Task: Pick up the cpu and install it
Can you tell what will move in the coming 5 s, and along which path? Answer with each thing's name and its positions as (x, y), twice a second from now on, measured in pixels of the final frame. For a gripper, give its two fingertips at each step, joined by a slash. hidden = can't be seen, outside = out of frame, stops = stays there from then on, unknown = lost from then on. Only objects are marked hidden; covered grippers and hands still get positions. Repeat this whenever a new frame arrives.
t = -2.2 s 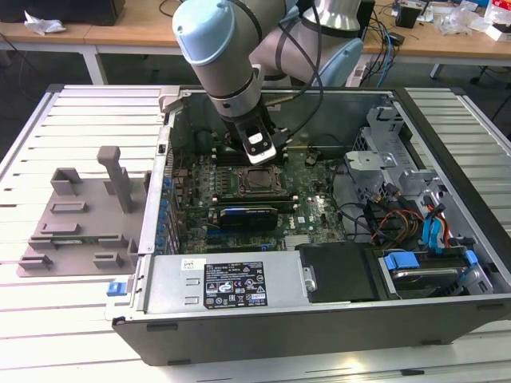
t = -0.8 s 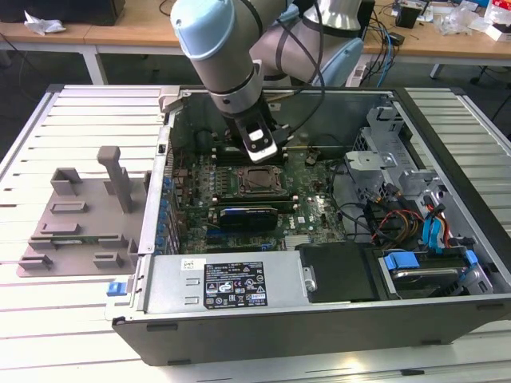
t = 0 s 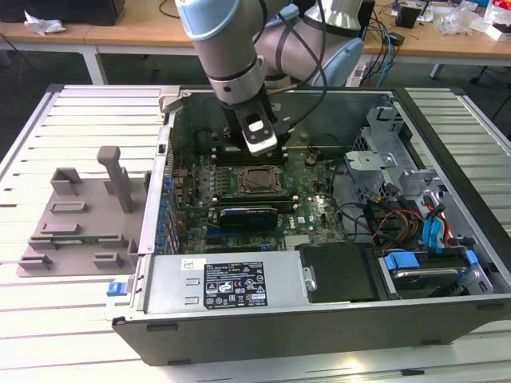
gripper: (267, 162)/(267, 162) (265, 168)/(264, 168) (263, 173)/(262, 173) (262, 175)/(262, 175) (257, 176)/(257, 176) (256, 175)/(256, 175) (257, 176)/(257, 176) (259, 176)/(259, 176) (260, 174)/(260, 174) (261, 169)/(260, 169) (261, 169)/(260, 169)

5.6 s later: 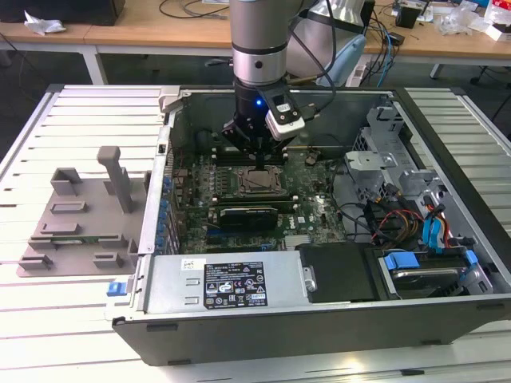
gripper: (261, 169)/(260, 169) (261, 168)/(260, 168) (261, 166)/(261, 166) (261, 165)/(261, 165) (261, 165)/(261, 165) (262, 168)/(261, 168) (262, 170)/(261, 170) (262, 174)/(262, 174) (263, 176)/(262, 176) (263, 178)/(262, 178) (263, 180)/(263, 180)

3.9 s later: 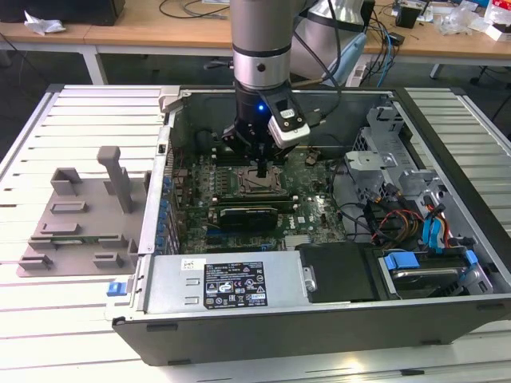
gripper: (263, 176)/(262, 176) (263, 177)/(262, 177) (263, 180)/(263, 180) (263, 181)/(263, 181) (263, 181)/(263, 181) (261, 182)/(260, 182) (257, 183)/(257, 183) stops

